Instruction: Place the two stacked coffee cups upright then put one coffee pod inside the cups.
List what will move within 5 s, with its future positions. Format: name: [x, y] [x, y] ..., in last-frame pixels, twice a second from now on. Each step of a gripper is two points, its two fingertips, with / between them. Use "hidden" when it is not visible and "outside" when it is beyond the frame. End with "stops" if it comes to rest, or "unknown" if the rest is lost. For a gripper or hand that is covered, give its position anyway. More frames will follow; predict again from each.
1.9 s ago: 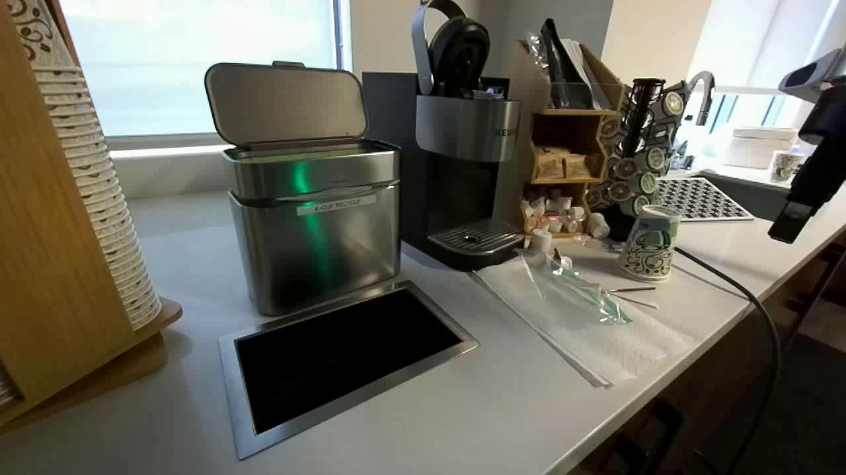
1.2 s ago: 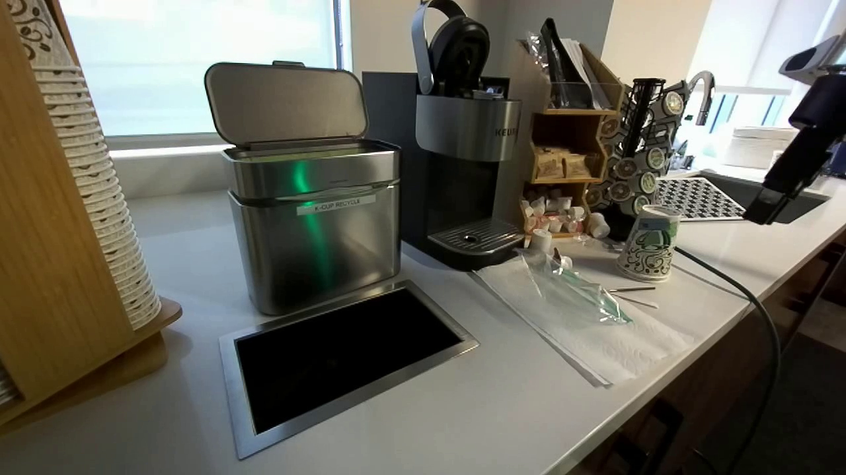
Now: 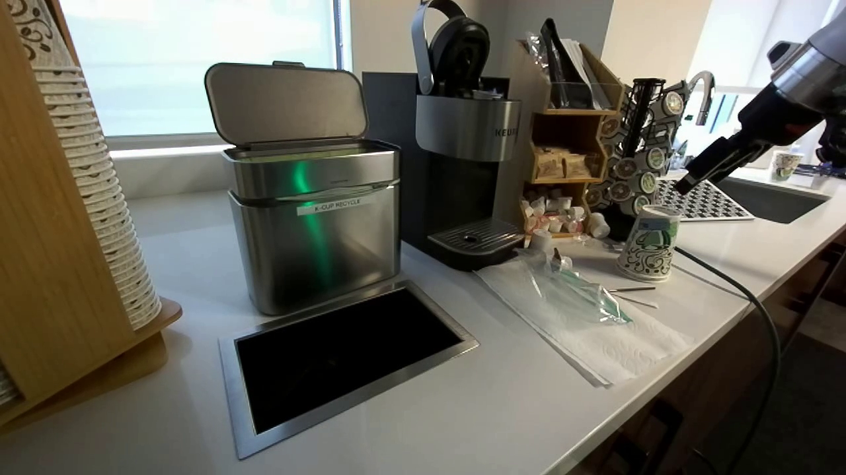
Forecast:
stacked patterned paper cups: [649, 243] [649, 243] [649, 243] [649, 243] [649, 243] [641, 239] [642, 209] [672, 153] [677, 150] [652, 179] [635, 210]
gripper: [709, 180]/[678, 192] [700, 203]/[666, 207] [695, 210]/[660, 214] [691, 207]/[656, 210] [691, 222]/[657, 226] [665, 219]/[645, 225] [663, 201]/[642, 204] [706, 131]/[688, 117] [731, 136]/[716, 110] [688, 182]/[677, 150] [670, 220]/[653, 192]

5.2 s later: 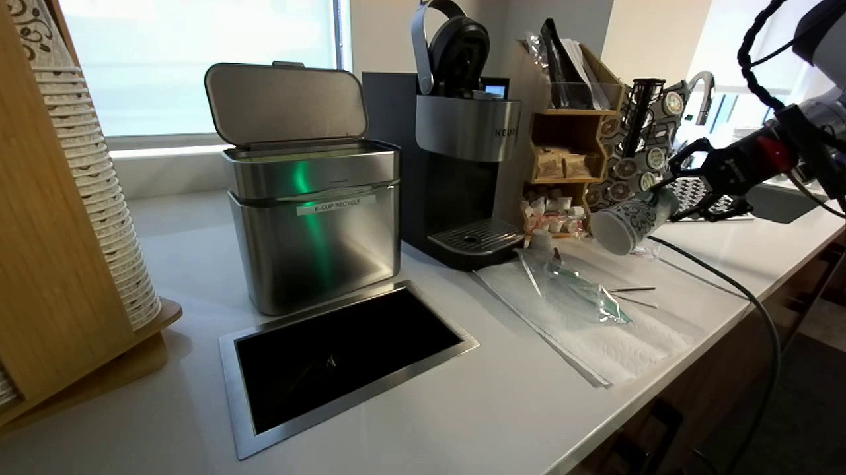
stacked patterned paper cups: [632, 222] [615, 240] [624, 248] [637, 255] [646, 261] [642, 259] [637, 257] [637, 253] [641, 240] [641, 216] [656, 200]
gripper: [669, 221]/[651, 195] [681, 220]/[650, 185] [661, 220]/[620, 201] [654, 234]/[610, 236] [694, 194]/[653, 219] [688, 197]/[651, 224] [651, 221]/[626, 251] [649, 214]/[632, 247] [648, 216]/[641, 229] [643, 193]/[642, 196] [673, 168]/[671, 169]

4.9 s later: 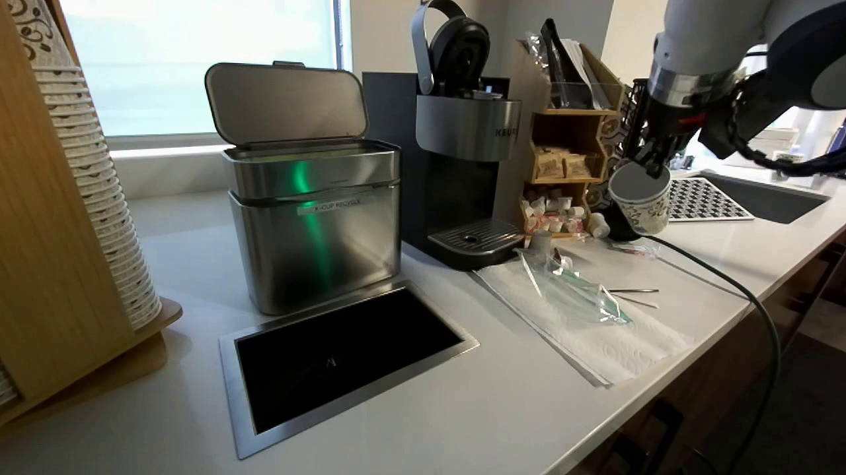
stacked patterned paper cups: [641, 198] [692, 204] [661, 199] [624, 198] [668, 223] [666, 233] [665, 243] stops
gripper: [655, 171]/[653, 173] [715, 184]/[712, 185] [686, 190]/[683, 189] [648, 190]/[646, 189] [693, 213]/[691, 212] [693, 219]/[689, 217] [712, 225]/[679, 214] [691, 195]/[650, 181] [665, 214]/[631, 213] [660, 223]/[631, 225] [632, 225]/[616, 236]

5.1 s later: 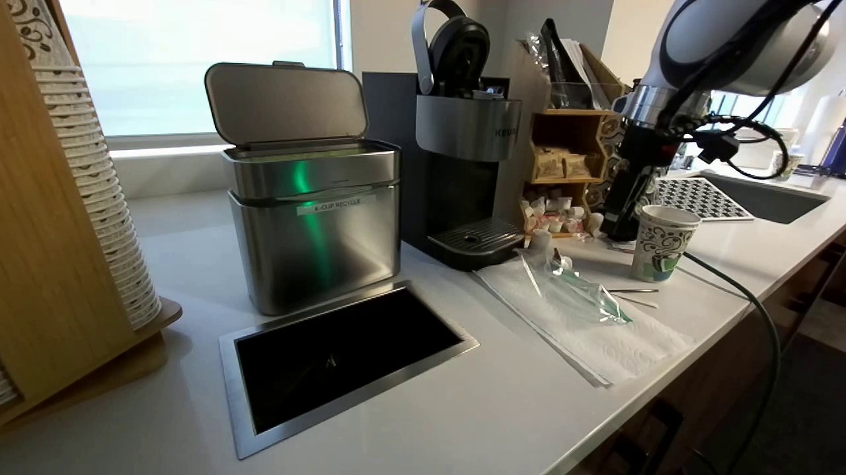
white coffee pod: [541, 243] [541, 243] [541, 243] [541, 243] [541, 243] [541, 243] [541, 243] [539, 242] [544, 224] [576, 193] [626, 157]
gripper: [621, 221]/[607, 233] [575, 203]/[565, 217] [569, 200]/[556, 216] [580, 216]/[563, 230] [569, 227]/[554, 240] [562, 233]/[552, 244] [546, 233]/[539, 243] [537, 234]/[533, 240] [537, 213]/[532, 220] [573, 184]/[566, 191] [620, 140]/[609, 149]

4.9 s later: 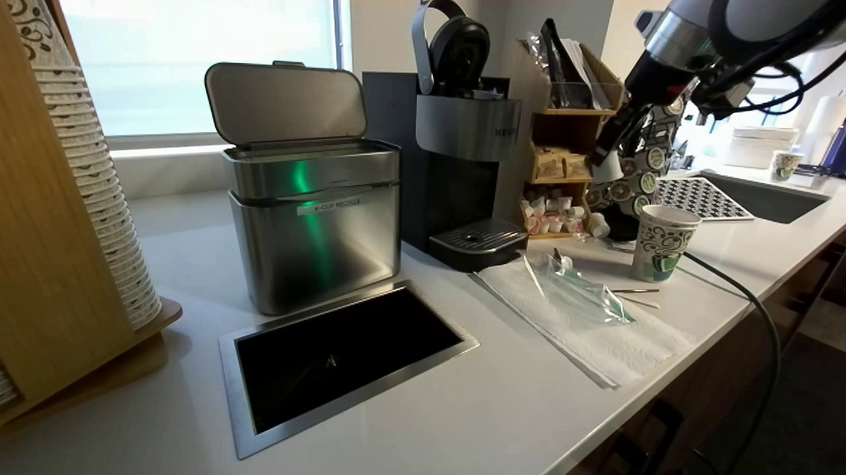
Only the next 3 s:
white coffee pod: [607, 166] [675, 136] [690, 172] [702, 178] [695, 189] [684, 200] [674, 210]
gripper: [603, 155]/[594, 163] [677, 120]/[663, 128] [691, 160]/[675, 165] [702, 169]/[685, 173] [704, 178]/[687, 182] [687, 193]/[672, 198] [677, 195]/[657, 201]

